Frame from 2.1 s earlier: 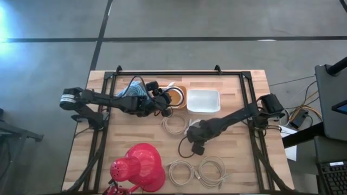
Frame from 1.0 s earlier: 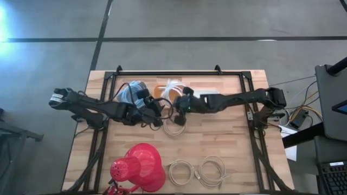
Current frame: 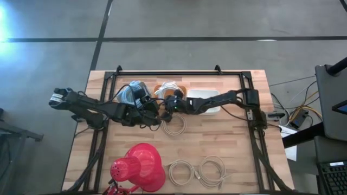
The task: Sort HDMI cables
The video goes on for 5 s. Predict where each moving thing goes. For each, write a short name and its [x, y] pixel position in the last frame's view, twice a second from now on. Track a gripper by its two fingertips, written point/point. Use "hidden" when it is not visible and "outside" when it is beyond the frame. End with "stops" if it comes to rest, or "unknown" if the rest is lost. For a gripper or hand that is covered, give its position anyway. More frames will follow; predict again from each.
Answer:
beige coiled cable: [174, 124] [174, 124] [174, 124] [174, 124] [174, 124] [174, 124] [174, 126] [175, 128] [175, 131] [187, 117] [204, 96]
robot's left gripper: [156, 96]/[160, 102] [156, 96]/[160, 102] [156, 96]/[160, 102] [155, 101]/[158, 108] [153, 104]/[156, 110] stops
robot's right gripper: [163, 104]/[163, 103] [162, 106]/[163, 103] [168, 113]/[169, 108] [182, 124]/[183, 119] [181, 127]/[184, 123] [179, 125]/[182, 121] [181, 122]/[185, 119] [179, 123]/[182, 120] [181, 124]/[181, 124] [199, 101]/[200, 101] [215, 92]/[216, 91]

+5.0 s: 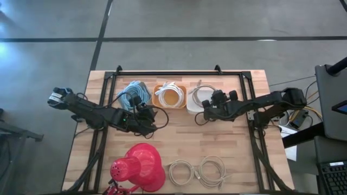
beige coiled cable: [181, 172] [181, 172] [181, 172] [181, 172] [181, 172] [181, 172] [181, 172] [181, 172] [184, 164] [193, 125] [199, 101]
large beige coiled cable: [212, 172] [212, 172] [212, 172] [212, 172] [212, 172] [212, 172] [212, 172] [213, 171] [220, 167] stops
robot's right gripper: [215, 92]/[216, 91] [214, 92]/[216, 91] [212, 91]/[216, 90] [198, 97]/[202, 94] [188, 129]/[189, 124] [181, 156]/[181, 151] [185, 168]/[185, 162] [185, 164]/[185, 159] [185, 158]/[185, 158] [196, 116]/[196, 116] [208, 93]/[209, 92]

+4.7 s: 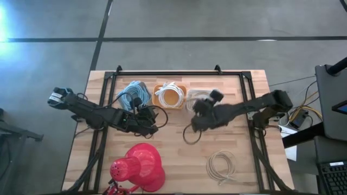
large beige coiled cable: [222, 166] [222, 166] [222, 166] [222, 166] [222, 166] [222, 166] [222, 166] [216, 160] [207, 138] [202, 108] [202, 100]
robot's right gripper: [202, 100]/[202, 100] [207, 92]/[207, 91] [203, 94]/[206, 92] [199, 111]/[201, 107] [217, 150]/[218, 144] [218, 157]/[218, 150] [217, 158]/[218, 151] [217, 153]/[217, 151] [207, 126]/[207, 126] [208, 90]/[208, 90] [210, 86]/[210, 86]

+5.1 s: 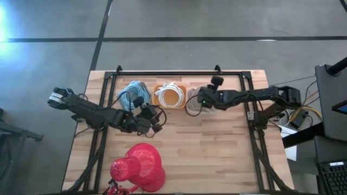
robot's left gripper: [158, 104]/[162, 109] [158, 103]/[162, 109] [158, 103]/[162, 109] [158, 103]/[162, 109] [158, 104]/[162, 109] [142, 100]/[146, 106] [138, 107]/[139, 114] [132, 106]/[133, 113] [134, 110]/[135, 117] stops
robot's right gripper: [207, 86]/[208, 86] [204, 88]/[204, 88] [202, 91]/[204, 88] [200, 90]/[203, 87] [206, 98]/[207, 95] [213, 115]/[213, 113] [224, 123]/[223, 121] [228, 122]/[227, 120] [227, 123]/[226, 121] [222, 126]/[221, 125] [221, 127]/[221, 125]

